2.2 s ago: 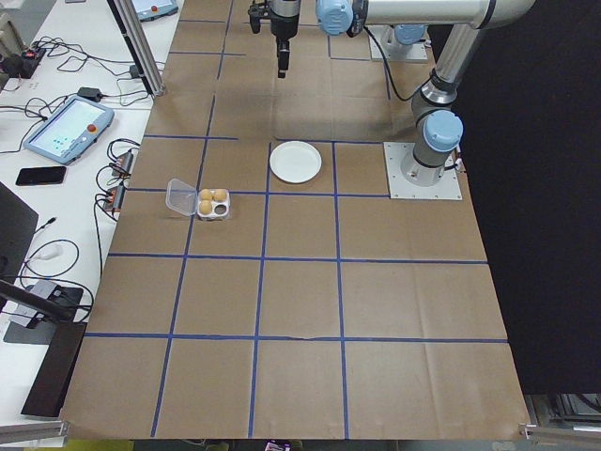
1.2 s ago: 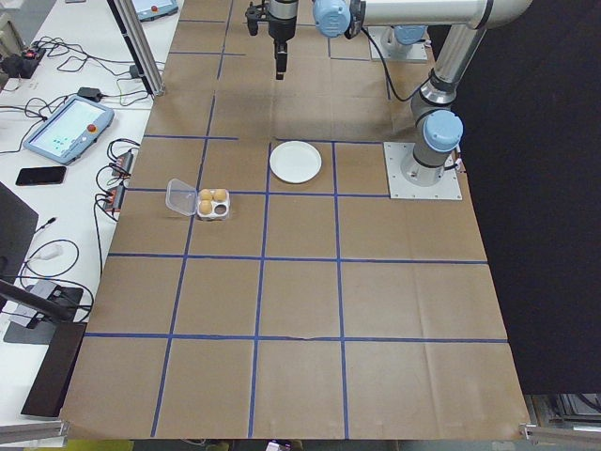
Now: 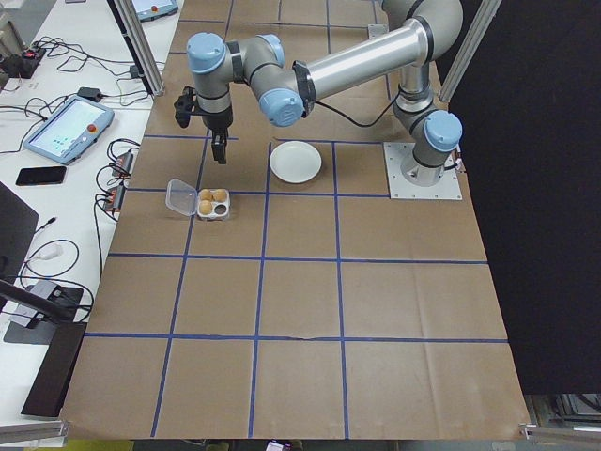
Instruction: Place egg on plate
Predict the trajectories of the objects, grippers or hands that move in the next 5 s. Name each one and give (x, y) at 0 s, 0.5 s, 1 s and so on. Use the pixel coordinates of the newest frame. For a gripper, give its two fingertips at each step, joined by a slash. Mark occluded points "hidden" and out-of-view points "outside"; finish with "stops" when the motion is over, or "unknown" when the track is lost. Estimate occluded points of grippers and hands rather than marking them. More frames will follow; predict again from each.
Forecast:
brown egg: (220, 195) (220, 195) (220, 195) (220, 195) (220, 195) (220, 195) (221, 191) (223, 183) (224, 175) (259, 161) (293, 148)
robot's left gripper: (223, 167)/(225, 143) (222, 190)/(225, 167) (221, 205)/(223, 183) (221, 206)/(223, 189) (221, 204)/(223, 190) (221, 204)/(223, 189) (221, 198)/(222, 192) (220, 195)/(220, 189) (225, 178)/(226, 172) (260, 147)/(260, 142) (293, 154)/(293, 142)

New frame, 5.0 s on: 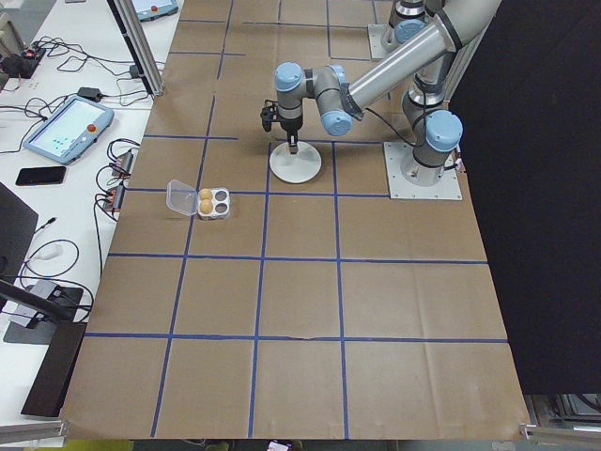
brown egg: (293, 148) (285, 155) (279, 161) (277, 161) (276, 162) hidden hidden hidden hidden hidden hidden
robot's left gripper: (293, 153)/(292, 143) (295, 160)/(295, 142) (283, 151)/(283, 133) (256, 152)/(262, 132) (225, 172)/(241, 154) (199, 185)/(225, 174) (193, 203)/(219, 194) (196, 208)/(220, 199) (198, 211)/(218, 204) (203, 210)/(215, 205) (201, 207)/(212, 203)

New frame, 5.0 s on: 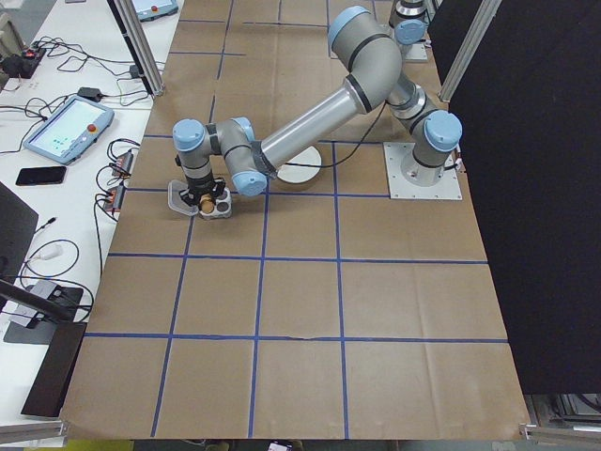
brown egg: (208, 206) (234, 185) (261, 165) (282, 149) (284, 149) (285, 148) (286, 148) hidden hidden hidden hidden
robot's left gripper: (202, 208)/(213, 204) (203, 193)/(214, 189) (239, 169)/(246, 162) (287, 154)/(289, 147) (298, 162)/(299, 144) (290, 160)/(291, 142) (267, 150)/(265, 130) (236, 173)/(234, 151) (211, 199)/(211, 177) (213, 205)/(213, 184) (207, 205)/(208, 188)

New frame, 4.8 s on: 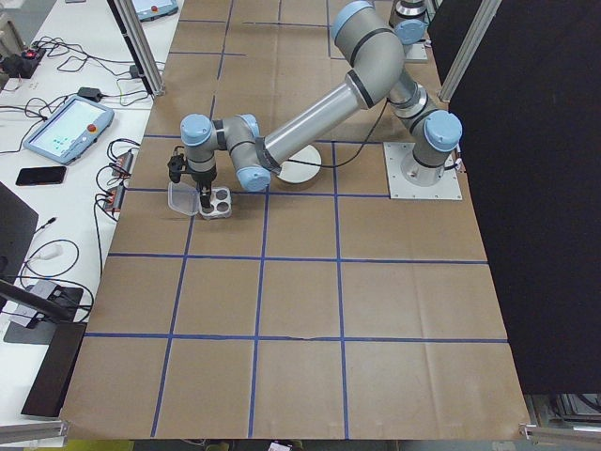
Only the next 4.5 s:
brown egg: (207, 195) (206, 195) (207, 194) (235, 175) (264, 155) (284, 152) (293, 161) (291, 169) (295, 172) (298, 174)
robot's left gripper: (208, 206)/(209, 186) (207, 202)/(207, 193) (207, 197)/(207, 195) (213, 182)/(213, 180) (255, 154)/(255, 152) (291, 157)/(290, 147) (293, 162)/(293, 143) (276, 147)/(276, 127) (270, 103)/(268, 84) (282, 79)/(281, 61)

